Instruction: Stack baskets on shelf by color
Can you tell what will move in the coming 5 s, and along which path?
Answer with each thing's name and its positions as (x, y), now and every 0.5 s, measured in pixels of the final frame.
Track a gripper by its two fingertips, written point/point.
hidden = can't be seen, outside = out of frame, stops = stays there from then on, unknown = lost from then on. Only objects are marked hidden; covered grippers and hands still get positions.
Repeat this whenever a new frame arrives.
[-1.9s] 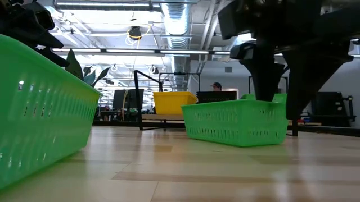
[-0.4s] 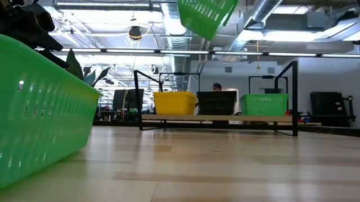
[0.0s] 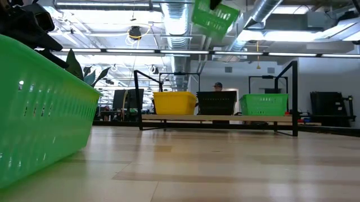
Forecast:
green plastic basket: (215, 18) (238, 36) (254, 54) (257, 68) (260, 76) (263, 84) (265, 89) (265, 98) (265, 103) stops
robot's right gripper: (212, 9)/(212, 9) (245, 20)/(245, 20) (252, 47)/(252, 47) (253, 59)/(253, 59) (257, 72)/(257, 72) (264, 82)/(264, 82) (265, 83)/(265, 82) (266, 84)/(265, 82) (228, 39)/(230, 45) outside outside

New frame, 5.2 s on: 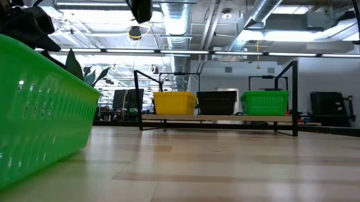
green plastic basket: (38, 111) (38, 111) (38, 111) (38, 111) (38, 111) (54, 106) (103, 116) (113, 120) (113, 120) (113, 120) (117, 98)
robot's right gripper: outside outside outside outside/(55, 10) (42, 43)/(64, 58) (114, 103)/(126, 104) (146, 85)/(154, 85) (94, 37)/(108, 49) (97, 63)/(111, 71) (98, 77)/(112, 83) (100, 105)/(110, 106)

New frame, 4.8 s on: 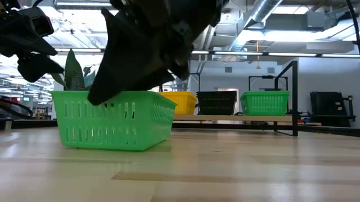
green plastic basket: (113, 120) (124, 67) (163, 21) (226, 16) (247, 51) (248, 77) (261, 85) (263, 87) (265, 98) stops
robot's left gripper: (64, 71)/(57, 56) (63, 71)/(57, 55) (63, 71)/(56, 55) (65, 71)/(59, 57) (69, 71)/(65, 59) (70, 73)/(66, 62) (70, 73)/(68, 62) (70, 73)/(68, 62) (71, 73)/(68, 62) (60, 66)/(50, 48) outside
robot's right gripper: (93, 99)/(108, 103) (117, 109)/(118, 109) outside (240, 6)/(240, 6) (243, 46)/(243, 46) (246, 72)/(246, 72) (263, 78)/(263, 78) (263, 79)/(262, 79) (263, 79)/(262, 78) (247, 63)/(247, 65) (247, 47)/(245, 52)

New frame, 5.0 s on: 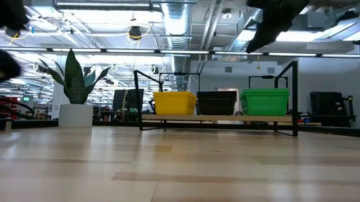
yellow plastic basket: hidden hidden hidden (66, 110) (112, 118) (112, 118) (112, 118) (117, 102) (128, 62) (138, 22) (163, 42)
robot's left gripper: outside outside outside (128, 111)/(128, 111) (148, 50)/(145, 47) outside (56, 6)/outside (43, 9)/outside (40, 7)/outside (56, 6)/outside (57, 13)/outside
robot's right gripper: (247, 47)/(245, 52) (248, 46)/(247, 51) (251, 40)/(249, 46) (257, 31)/(255, 39) (233, 25)/(234, 37) (130, 42)/(139, 51) (42, 50)/(74, 61) (52, 103)/(85, 107) (79, 95)/(80, 95) (127, 6)/(127, 6) (163, 48)/(163, 48)

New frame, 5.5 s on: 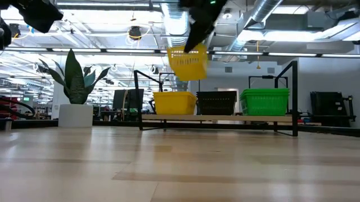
yellow plastic basket: (188, 62) (191, 65) (176, 79) (177, 89) (177, 98) stops
robot's left gripper: (63, 16)/outside (68, 12)/outside (71, 16)/outside (71, 17)/outside (72, 17)/(56, 0) (65, 16)/outside outside outside (58, 21)/outside (66, 27)/(34, 9) (70, 29)/(41, 11)
robot's right gripper: (184, 55)/(184, 55) (188, 54)/(188, 54) (174, 70)/(174, 70) (175, 83)/(175, 83) (175, 84)/(177, 83) (189, 17)/(192, 24) outside/(229, 9) (274, 15)/(267, 28) (281, 44)/(274, 56) (281, 57)/(275, 67) (284, 75)/(278, 83)

